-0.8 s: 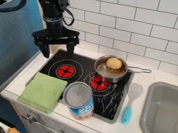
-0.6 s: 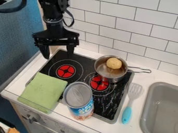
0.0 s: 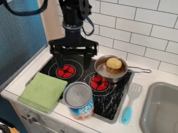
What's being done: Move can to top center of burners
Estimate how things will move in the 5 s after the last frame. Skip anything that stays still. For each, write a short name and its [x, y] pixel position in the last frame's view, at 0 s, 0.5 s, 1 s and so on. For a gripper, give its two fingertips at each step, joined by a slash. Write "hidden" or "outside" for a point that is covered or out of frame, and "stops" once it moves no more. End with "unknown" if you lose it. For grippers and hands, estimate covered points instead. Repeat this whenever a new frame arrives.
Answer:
alphabet soup can: [79, 101] [79, 101] [79, 101] [79, 101] [79, 100] [79, 98] [83, 92] [84, 87] [85, 79] [84, 68] [83, 63]
black robot gripper: [61, 68]/[86, 69] [68, 92]/[94, 94] [68, 108]/[94, 111] [68, 124]/[95, 129] [67, 122]/[92, 126] [66, 116]/[91, 120] [71, 111]/[95, 114] [73, 106]/[96, 108] [71, 97]/[94, 99] [64, 87]/[85, 87] [55, 84]/[75, 82]

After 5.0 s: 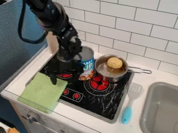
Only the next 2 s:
alphabet soup can: [83, 63] [85, 59] [85, 57] stops
black robot gripper: [55, 84]/[75, 82] [55, 79]/[76, 75] [56, 75]/[77, 71] [57, 74]/[79, 70] [58, 72]/[81, 70]

